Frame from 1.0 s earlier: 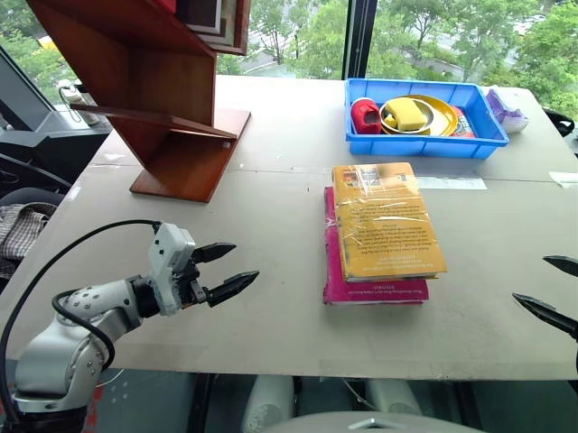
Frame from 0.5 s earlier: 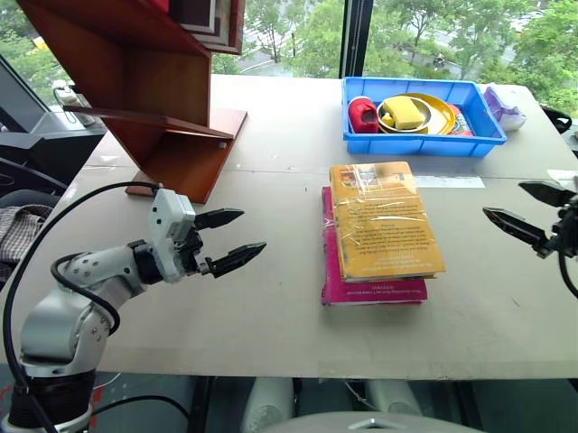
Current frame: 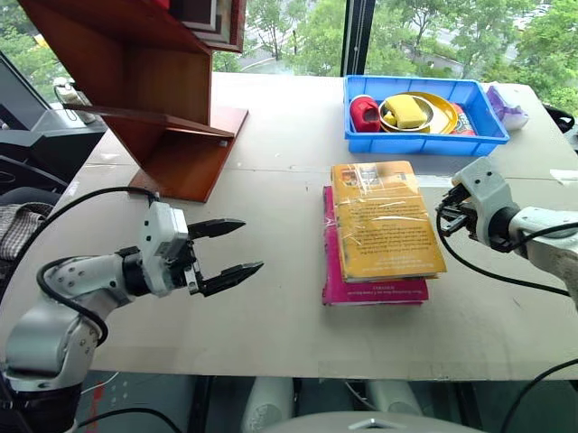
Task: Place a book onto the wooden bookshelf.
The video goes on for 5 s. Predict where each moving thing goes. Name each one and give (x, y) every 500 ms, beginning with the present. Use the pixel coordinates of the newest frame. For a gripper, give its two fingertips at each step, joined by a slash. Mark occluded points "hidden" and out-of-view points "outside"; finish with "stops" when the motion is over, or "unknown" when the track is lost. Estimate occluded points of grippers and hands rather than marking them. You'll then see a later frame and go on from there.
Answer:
yellow book: (383, 219) (362, 218) (359, 219) (359, 219) (359, 219) (357, 169) (346, 86) (255, 21) (160, 61) (144, 92) (141, 100)
left gripper: (246, 223)/(264, 263) (238, 232)/(256, 272) (229, 226)/(252, 260) (275, 228)/(292, 238) (321, 230)/(332, 217) (319, 190)/(325, 178) (298, 122)/(303, 113) (209, 50)/(206, 37) (138, 75)/(131, 58) (168, 108)/(172, 105) (251, 135)/(276, 174)
right gripper: (425, 212)/(424, 218) (399, 213)/(399, 218) (413, 207)/(410, 212) (450, 221)/(435, 248) (487, 236)/(460, 284) (488, 218)/(459, 270) (470, 180)/(445, 229) (464, 145)/(441, 194) (460, 136)/(439, 189) (464, 145)/(442, 196) (469, 161)/(448, 206)

